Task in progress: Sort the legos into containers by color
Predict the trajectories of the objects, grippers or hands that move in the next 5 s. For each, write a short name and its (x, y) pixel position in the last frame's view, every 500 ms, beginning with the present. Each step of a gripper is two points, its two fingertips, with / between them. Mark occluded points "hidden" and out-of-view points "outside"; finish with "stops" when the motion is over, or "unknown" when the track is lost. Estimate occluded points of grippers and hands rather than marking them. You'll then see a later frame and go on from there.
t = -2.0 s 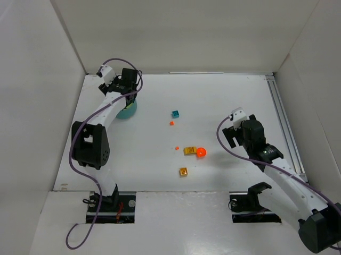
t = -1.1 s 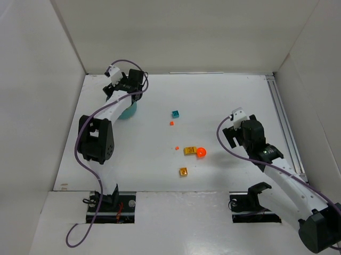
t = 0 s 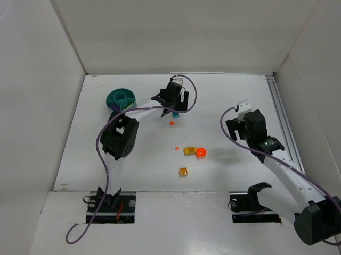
teal square lego brick: (175, 114) (175, 114) (175, 114) hidden hidden hidden hidden hidden (119, 98) stops
robot's left gripper: (169, 106)/(184, 108) (169, 111)/(182, 112) (173, 112)/(178, 112) (145, 96)/(151, 94) (115, 95)/(120, 93) (114, 96)/(123, 92) (110, 97)/(127, 90) (134, 120)/(152, 116) (141, 130)/(158, 126) (141, 133)/(158, 129) (141, 133)/(158, 130)
robot's right gripper: (234, 130)/(253, 123) (234, 129)/(253, 123) (235, 129)/(254, 122) (233, 130)/(251, 122) (233, 129)/(251, 121) (233, 130)/(251, 122) (229, 130)/(246, 120) (200, 155)/(209, 140) (202, 150)/(209, 143) (203, 151)/(208, 147) (200, 151)/(204, 147)

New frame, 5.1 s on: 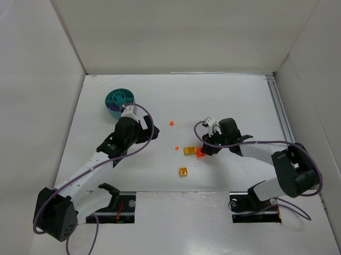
round orange lego piece: (201, 152) (202, 155) (202, 156) (201, 156) (201, 157) (185, 132) (159, 92) (134, 87) (128, 86) (126, 86) hidden
robot's left gripper: (141, 133)/(158, 129) (141, 133)/(158, 129) (141, 133)/(158, 130) (141, 133)/(158, 130) (141, 133)/(158, 130) (132, 133)/(149, 126) (108, 136)/(120, 119) (112, 139)/(122, 122) (115, 140)/(125, 123) stops
robot's right gripper: (201, 151)/(205, 148) (204, 149)/(204, 149) (203, 149)/(206, 145) (203, 156)/(208, 152) (202, 156)/(204, 155) (201, 144)/(201, 144) (160, 87)/(160, 87) (135, 84)/(135, 84) (129, 84)/(129, 83) (125, 85)/(128, 82) (122, 95)/(132, 83)

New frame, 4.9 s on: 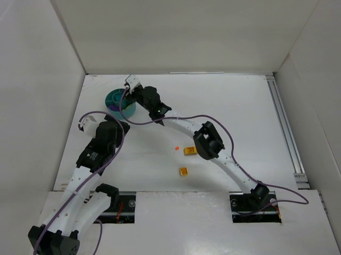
robot's left gripper: (115, 139)/(126, 123) (130, 134)/(145, 123) (159, 124)/(172, 121) (168, 122)/(177, 121) (173, 122)/(176, 122) (171, 122)/(173, 121) (132, 93)/(134, 92) (123, 90)/(125, 89) (122, 91)/(127, 88) (129, 97)/(143, 91) (165, 139)/(175, 140)
robot's right gripper: (121, 90)/(128, 83) (172, 79)/(188, 68) (230, 114)/(250, 109) (237, 124)/(257, 119) (240, 125)/(260, 121) (240, 126)/(261, 122) (241, 126)/(261, 123) (240, 128)/(261, 124) (240, 129)/(260, 125) (236, 129)/(256, 123) (230, 133)/(248, 126)

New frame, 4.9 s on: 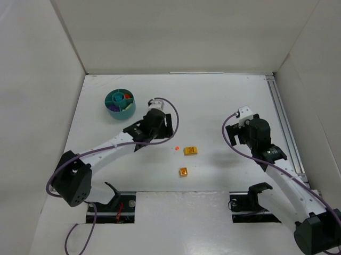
robot's left gripper: (159, 130)/(171, 130) (174, 148)/(183, 150) (176, 146)/(181, 147) (177, 147)/(180, 147) (169, 126)/(171, 126) (128, 84)/(129, 83) (126, 90)/(127, 89) (123, 90)/(127, 89) (129, 87)/(145, 84) (179, 136)/(189, 150) (190, 146)/(196, 161)

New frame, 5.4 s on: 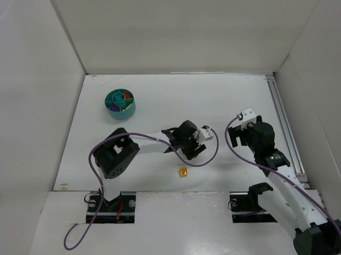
robot's left gripper: (192, 146)/(197, 155) (188, 142)/(191, 146) (133, 92)/(139, 91) (99, 85)/(103, 82) (101, 87)/(105, 84) (104, 91)/(108, 88) (103, 93)/(110, 87) (106, 94)/(121, 83) (127, 125)/(142, 117) (130, 132)/(145, 124) (131, 132)/(145, 124)
robot's right gripper: (232, 133)/(250, 126) (232, 133)/(250, 126) (233, 133)/(251, 126) (234, 134)/(253, 127) (235, 136)/(253, 129) (235, 136)/(253, 130) (235, 136)/(253, 130) (215, 139)/(228, 126) (188, 175)/(189, 156) (184, 178)/(184, 162) (181, 175)/(180, 168)

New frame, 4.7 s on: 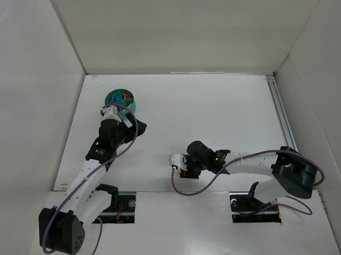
square yellow lego brick: (183, 172) hidden hidden hidden hidden hidden hidden hidden (105, 94) (112, 92) (111, 96)
robot's left gripper: (131, 132)/(145, 124) (132, 132)/(146, 125) (157, 137)/(167, 139) (163, 138)/(171, 142) (169, 139)/(172, 140) (171, 136)/(173, 137) (149, 105)/(152, 104) (98, 92)/(101, 89) (101, 94)/(103, 92) (108, 92)/(111, 90) (106, 93)/(112, 89)
robot's right gripper: (184, 176)/(184, 166) (180, 175)/(179, 168) (173, 147)/(174, 140) (170, 143)/(171, 136) (168, 143)/(169, 136) (169, 141)/(171, 131) (174, 140)/(182, 121) (192, 128)/(203, 112) (197, 126)/(209, 111) (204, 125)/(217, 112) (205, 125)/(218, 111)

